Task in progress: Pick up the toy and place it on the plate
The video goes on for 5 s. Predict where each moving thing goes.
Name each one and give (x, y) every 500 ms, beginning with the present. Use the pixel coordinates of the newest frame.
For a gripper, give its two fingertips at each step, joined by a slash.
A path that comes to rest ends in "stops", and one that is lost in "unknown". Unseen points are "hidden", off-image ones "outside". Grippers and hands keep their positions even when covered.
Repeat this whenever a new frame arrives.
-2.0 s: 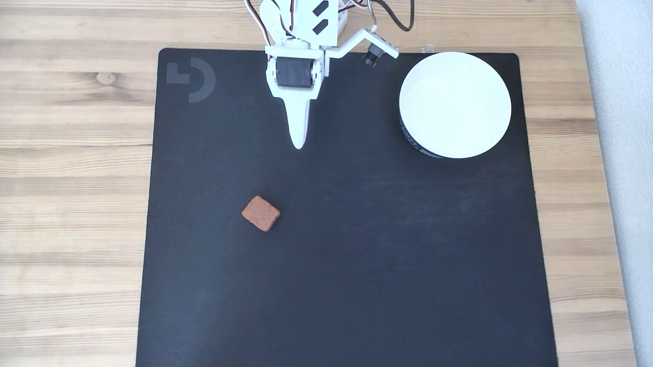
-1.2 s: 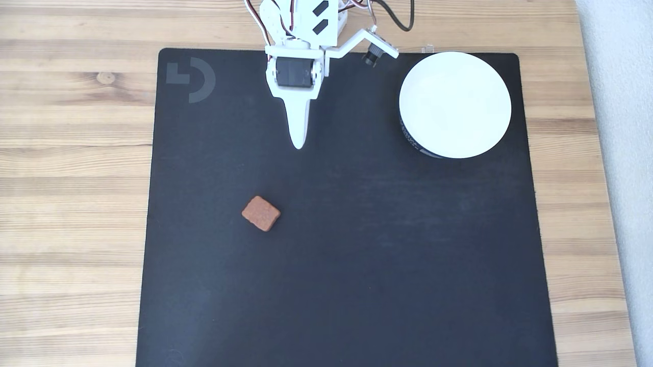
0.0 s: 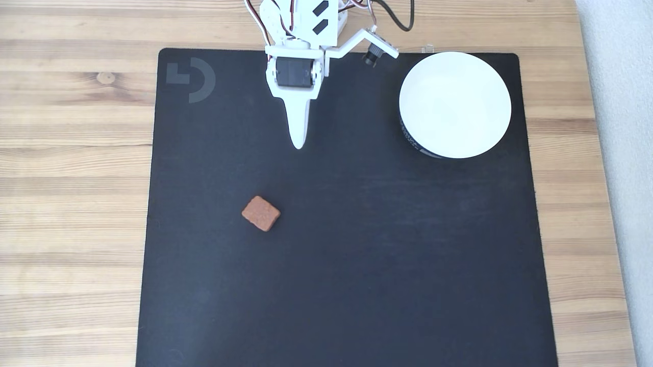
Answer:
gripper: (299, 147)/(299, 147) (299, 147)/(299, 147) (299, 147)/(299, 147) (299, 147)/(299, 147) (299, 141)/(299, 142) (298, 160)/(298, 160) (266, 205)/(266, 205) (238, 216)/(238, 216) (256, 220)/(256, 220) (259, 220)/(259, 220) (266, 195)/(242, 228)

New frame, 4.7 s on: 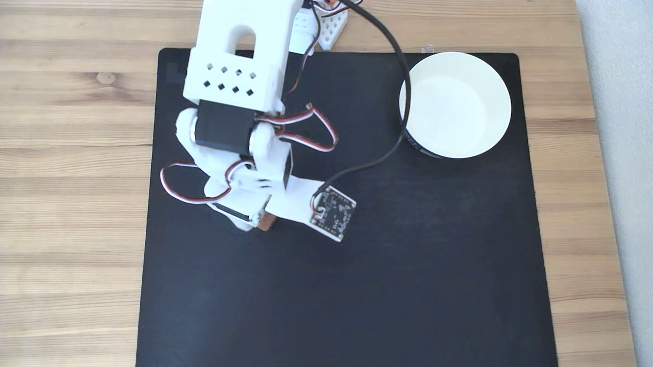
brown toy block: (261, 213) (261, 213) (261, 213) (261, 213) hidden hidden hidden hidden (332, 229) (479, 140) (488, 94)
gripper: (264, 203)/(253, 219) (266, 195)/(242, 228) (270, 188)/(237, 212) (270, 191)/(237, 215) (273, 197)/(243, 219) (275, 195)/(246, 217) (271, 204)/(264, 210) (273, 214)/(265, 220) (331, 228)/(323, 238) (530, 122)/(532, 131) (469, 98)/(470, 105)

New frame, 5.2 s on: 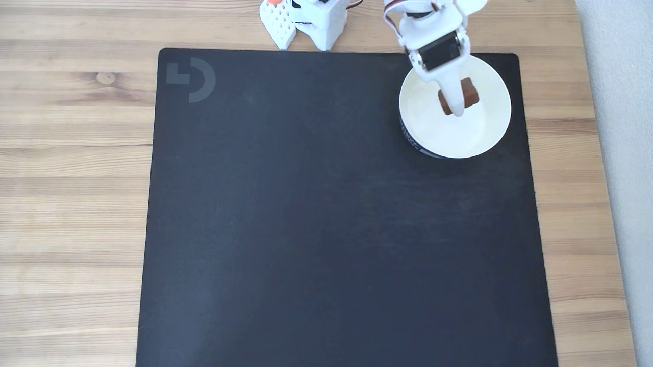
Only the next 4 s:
brown toy block: (458, 96) (460, 118) (461, 131) stops
gripper: (458, 94)/(459, 101) (461, 89)/(464, 99) (462, 95)/(466, 111) (379, 142)/(379, 142) (296, 159)/(296, 159) (298, 151)/(298, 151) stops

